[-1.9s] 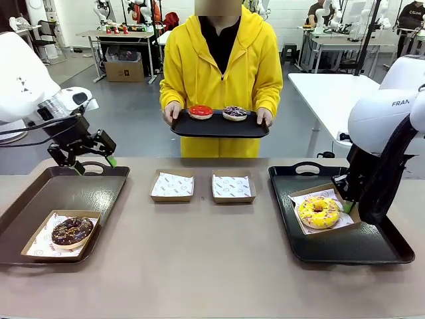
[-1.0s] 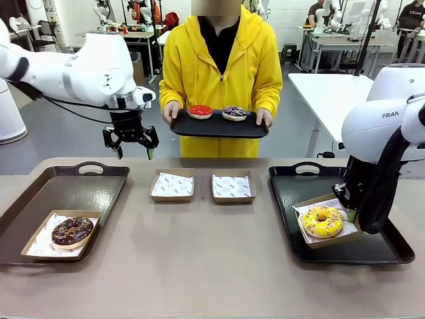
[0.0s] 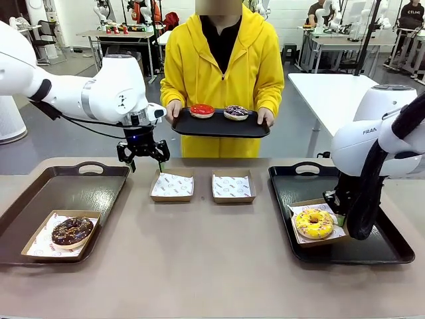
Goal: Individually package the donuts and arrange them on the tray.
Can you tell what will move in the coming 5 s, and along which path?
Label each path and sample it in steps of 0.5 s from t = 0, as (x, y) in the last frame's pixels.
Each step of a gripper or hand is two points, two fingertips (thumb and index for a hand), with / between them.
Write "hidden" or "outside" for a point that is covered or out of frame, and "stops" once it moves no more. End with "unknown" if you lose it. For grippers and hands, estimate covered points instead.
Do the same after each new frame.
paper-lined cardboard box: (173, 185) (173, 185) (173, 185) (173, 185) (173, 185) (172, 186) (171, 186) (171, 173) (172, 155) (175, 148) (175, 146)
hand on the left: (176, 116)/(173, 122) (176, 117)/(173, 123) (176, 117)/(172, 123) (175, 118)/(171, 124) (175, 118)/(171, 124) (175, 118)/(171, 124) (175, 118)/(171, 124) (175, 117)/(170, 123) (179, 114)/(173, 120) (204, 109)/(198, 114) (208, 105)/(204, 109)
robot's left gripper: (162, 171)/(135, 171) (163, 181)/(137, 182) (163, 183)/(137, 184) (163, 186)/(138, 187) (163, 186)/(147, 186) (157, 188)/(153, 188) (155, 188)/(155, 188) (154, 178)/(153, 178) (154, 151)/(154, 151) (157, 142)/(157, 142) (157, 144)/(157, 144)
robot's right gripper: (342, 225)/(342, 225) (342, 225)/(341, 225) (341, 225)/(340, 225) (341, 225)/(339, 225) (347, 225)/(333, 224) (357, 223)/(325, 221) (359, 222)/(324, 219) (358, 193)/(326, 184) (409, 175)/(391, 151) outside (424, 208)/(424, 181)

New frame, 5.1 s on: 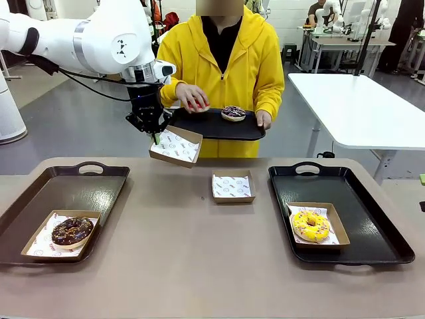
red glazed donut: (197, 106) (192, 115) (182, 139) (181, 149) (181, 149) (181, 149) (170, 146) (130, 147) (99, 155) (89, 160) (87, 160)
paper-lined cardboard box: (175, 146) (175, 146) (176, 147) (176, 148) (176, 148) (176, 148) (166, 144) (125, 145) (93, 152) (83, 156) (81, 156)
dark donut with pink and white sprinkles: (233, 113) (234, 113) (234, 113) (232, 114) (225, 116) (220, 116) (220, 116) (225, 114) (232, 112) stops
small black serving tray: (217, 124) (217, 124) (219, 124) (217, 125) (209, 126) (205, 127) (205, 126) (209, 124) (216, 120) stops
hand on the left: (208, 104)/(204, 108) (205, 109)/(199, 112) (198, 134)/(191, 141) (193, 123)/(190, 127) (170, 121)/(167, 126) (159, 121)/(156, 126) (159, 121)/(155, 126) (164, 119)/(160, 124) (173, 116)/(168, 121) stops
hand on the right: (260, 126)/(266, 129) (260, 126)/(266, 129) (262, 125)/(267, 128) (260, 125)/(266, 128) (252, 126)/(258, 130) (248, 126)/(254, 130) (248, 126)/(254, 130) (253, 123)/(258, 127) (260, 121)/(265, 125) stops
robot's left gripper: (157, 143)/(157, 143) (157, 143)/(157, 143) (157, 143)/(157, 143) (157, 143)/(157, 143) (157, 143)/(157, 143) (157, 143)/(157, 143) (152, 141)/(152, 141) (104, 138)/(103, 137) (72, 148)/(71, 148) (63, 153)/(63, 153) (64, 153)/(63, 153)
robot's right gripper: (423, 208)/(422, 182) outside/(424, 183) outside/(424, 183) outside/(424, 183) outside/(424, 183) outside/(424, 183) (417, 204)/(411, 179) (360, 162)/(342, 141) (316, 159)/(294, 146) (312, 161)/(289, 147) (312, 162)/(289, 149)

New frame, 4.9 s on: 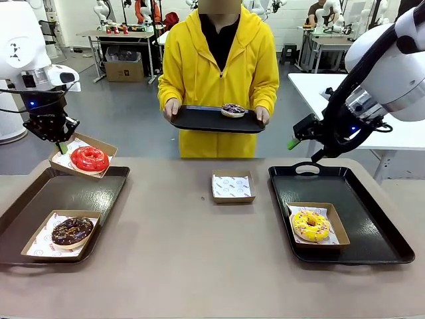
red glazed donut: (90, 160) (77, 161) (65, 169) (63, 177) (63, 176) (63, 177) (68, 179) (71, 181) (73, 183) stops
paper-lined cardboard box: (84, 156) (71, 157) (59, 165) (57, 174) (57, 172) (57, 173) (62, 176) (65, 178) (67, 181) (66, 186) (66, 186)
robot's left gripper: (64, 153)/(63, 153) (57, 153)/(57, 153) (32, 162)/(32, 162) (38, 170)/(38, 170) (38, 168)/(37, 168) (38, 169)/(37, 169) (43, 173)/(43, 173) (47, 174)/(47, 174) (49, 179)/(49, 179) (55, 179)/(46, 179) (60, 176)/(38, 177)
robot's right gripper: (312, 162)/(289, 149) (308, 162)/(283, 152) (276, 159)/(250, 153) (265, 174)/(239, 171) (262, 180)/(236, 178) (263, 181)/(237, 180) (260, 182)/(234, 182) (265, 182)/(239, 183) (264, 184)/(239, 183) (259, 186)/(243, 186) (253, 187)/(249, 187)

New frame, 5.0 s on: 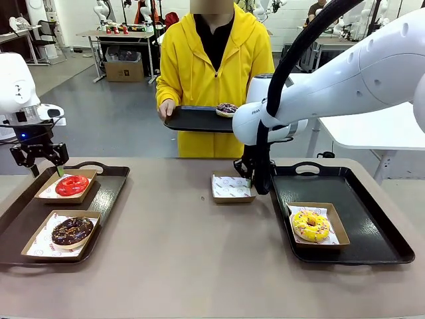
dark donut with pink and white sprinkles: (227, 110) (227, 110) (227, 109) (227, 107) (227, 107) hidden hidden (207, 101) (213, 117) (217, 128) (220, 127)
paper-lined cardboard box: (233, 186) (234, 186) (233, 173) (230, 139) (220, 128) (218, 128) (218, 128) (218, 128) (218, 129) (218, 130) (222, 129)
small black serving tray: (212, 118) (212, 118) (212, 118) (211, 117) (210, 117) (209, 118) (208, 119) (208, 119) (210, 119) (210, 120) (203, 122)
hand on the left: (169, 114)/(165, 120) (169, 114)/(165, 120) (170, 114)/(165, 119) (174, 105)/(165, 112) (219, 102)/(213, 109) (230, 105)/(225, 111) (228, 107)/(223, 113) (222, 101)/(217, 107) (226, 114)/(220, 121) (214, 120)/(208, 129) (159, 114)/(150, 126)
hand on the right: outside outside outside (255, 118)/(260, 122) (254, 118)/(258, 123) (253, 119)/(257, 124) (252, 120)/(257, 125) (252, 120)/(256, 125) (254, 119)/(258, 124) (253, 119)/(258, 124) (247, 121)/(252, 126)
robot's left gripper: (60, 176)/(38, 177) (63, 173)/(34, 175) (47, 162)/(19, 170) outside outside outside stops
robot's right gripper: (253, 187)/(249, 187) (251, 187)/(251, 187) (252, 175)/(252, 175) (253, 133)/(253, 133) (240, 124)/(239, 124) stops

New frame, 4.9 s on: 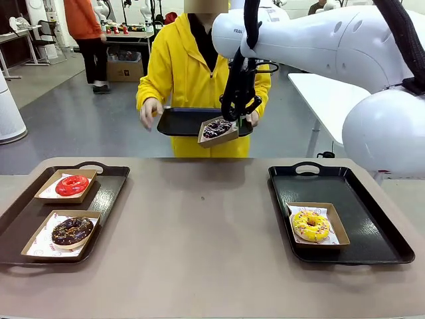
dark donut with pink and white sprinkles: (217, 129) (233, 120) (274, 123) (308, 143) (311, 154) (306, 161) (307, 170) (308, 178) (310, 185) stops
paper-lined cardboard box: (218, 131) (237, 120) (279, 123) (314, 141) (317, 152) (313, 159) (313, 168) (314, 176) (315, 183) (315, 185) (316, 187)
small black serving tray: (205, 122) (195, 124) (192, 125) (202, 126) (228, 117) (256, 106) (279, 103) (302, 100) (322, 99) (334, 107) (346, 115)
hand on the left: (161, 113)/(150, 126) (152, 120)/(147, 125) (148, 122)/(144, 127) (156, 125)/(153, 132) (189, 119)/(187, 126) (226, 110)/(226, 118) (263, 109)/(263, 116) (301, 107)/(301, 115) (333, 108)/(333, 115) (343, 116)/(345, 122) (353, 123)/(357, 128)
hand on the right: (249, 121)/(254, 126) (240, 121)/(244, 126) (237, 123)/(242, 128) (245, 118)/(250, 124) (261, 105)/(263, 111) (278, 90)/(276, 95) (288, 88)/(285, 92) (299, 86)/(294, 90) (309, 87)/(304, 89) (320, 94)/(316, 97) (332, 102)/(328, 105)
robot's right gripper: (239, 126)/(239, 126) (253, 116)/(253, 116) (305, 112)/(305, 112) (339, 134)/(339, 134) (334, 158)/(334, 158) (333, 157)/(333, 157) (333, 158)/(333, 158) (337, 171)/(337, 171) (334, 183)/(334, 183) (336, 184)/(331, 183) (339, 180)/(324, 178)

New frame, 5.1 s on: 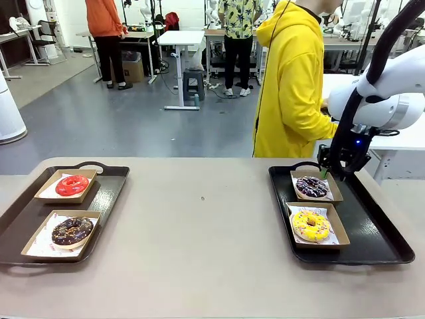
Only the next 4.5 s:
small black serving tray: (349, 116) (352, 118) (356, 120) stops
hand on the left: (355, 125)/(360, 130) (360, 127)/(365, 132) (365, 128)/(369, 134) (366, 129)/(371, 135) stops
hand on the right: (334, 104)/(331, 107) (337, 104)/(333, 108) (341, 104)/(336, 107) stops
robot's right gripper: (341, 180)/(323, 177) (346, 179)/(320, 175) (353, 181)/(324, 175) (407, 163)/(390, 139) outside (417, 190)/(421, 163) stops

